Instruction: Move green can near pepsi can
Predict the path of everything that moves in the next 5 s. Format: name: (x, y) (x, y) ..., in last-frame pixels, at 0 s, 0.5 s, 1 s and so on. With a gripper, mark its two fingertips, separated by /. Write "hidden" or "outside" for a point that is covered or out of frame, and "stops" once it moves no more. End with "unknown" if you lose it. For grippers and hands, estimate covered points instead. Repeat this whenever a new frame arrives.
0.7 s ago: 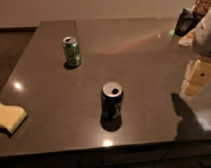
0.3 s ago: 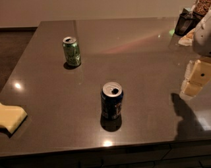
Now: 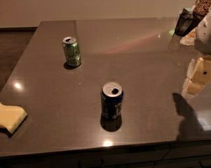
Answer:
robot gripper: (187, 97)/(181, 42) (169, 84)/(167, 34) (151, 73)/(156, 27) (135, 65)/(146, 23) (123, 63)/(136, 22) (111, 62)/(127, 22) (100, 60)/(116, 21) (90, 57)/(106, 20) (83, 56)/(98, 20) (77, 56)/(91, 21) (73, 56)/(86, 23)

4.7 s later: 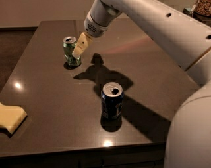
green soda can: (72, 52) (72, 52) (72, 52) (72, 52) (74, 50) (80, 50) (92, 52) (105, 55) (114, 58) (121, 61) (130, 71)
robot gripper: (75, 56)/(88, 22) (72, 57)/(84, 23) (68, 57)/(80, 25) (66, 56)/(75, 32) (68, 52)/(75, 37) (74, 51)/(80, 37) (86, 53)/(92, 38) (100, 57)/(104, 41) (110, 60)/(113, 43) (118, 63)/(119, 46) (129, 73)/(127, 55)

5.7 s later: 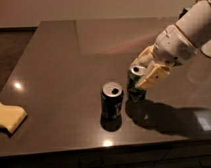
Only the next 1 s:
green soda can: (137, 83) (135, 89) (134, 94)
robot gripper: (138, 87)/(132, 67) (137, 94)/(129, 74) (137, 99)/(128, 79)

